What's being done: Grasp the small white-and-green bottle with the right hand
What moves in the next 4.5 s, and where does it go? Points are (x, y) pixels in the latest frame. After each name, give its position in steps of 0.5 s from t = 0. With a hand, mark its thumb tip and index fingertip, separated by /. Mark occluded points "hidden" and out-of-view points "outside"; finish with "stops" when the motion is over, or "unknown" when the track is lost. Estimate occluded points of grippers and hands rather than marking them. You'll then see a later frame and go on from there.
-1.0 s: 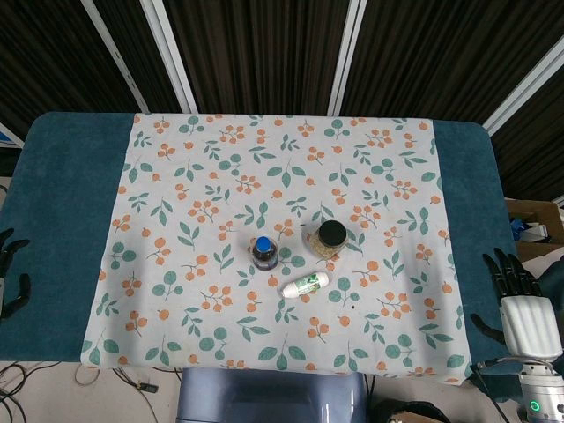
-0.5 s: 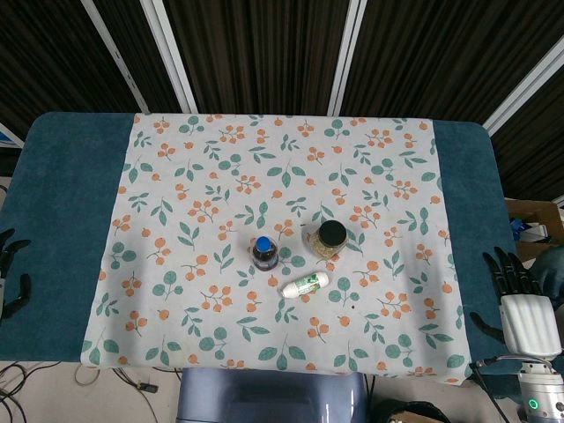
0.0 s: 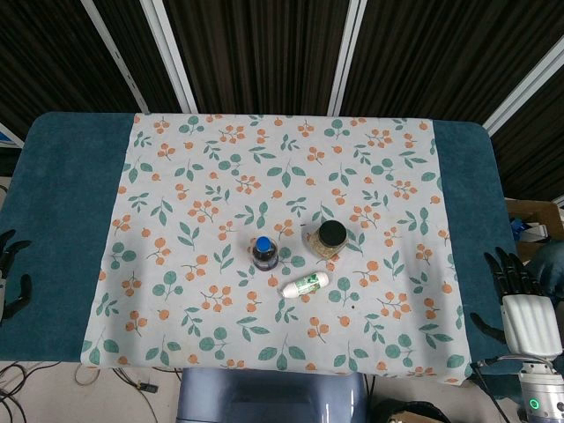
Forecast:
small white-and-green bottle: (306, 285) (306, 285) (306, 285) (306, 285) (306, 285) (306, 286) (307, 290) (307, 296) stops
right robot hand: (472, 315)/(486, 254) (434, 318)/(434, 257) (374, 321)/(361, 276) (331, 312)/(315, 276) (311, 305)/(292, 271) (307, 301)/(293, 276) (311, 300)/(300, 279) (311, 305)/(303, 286) stops

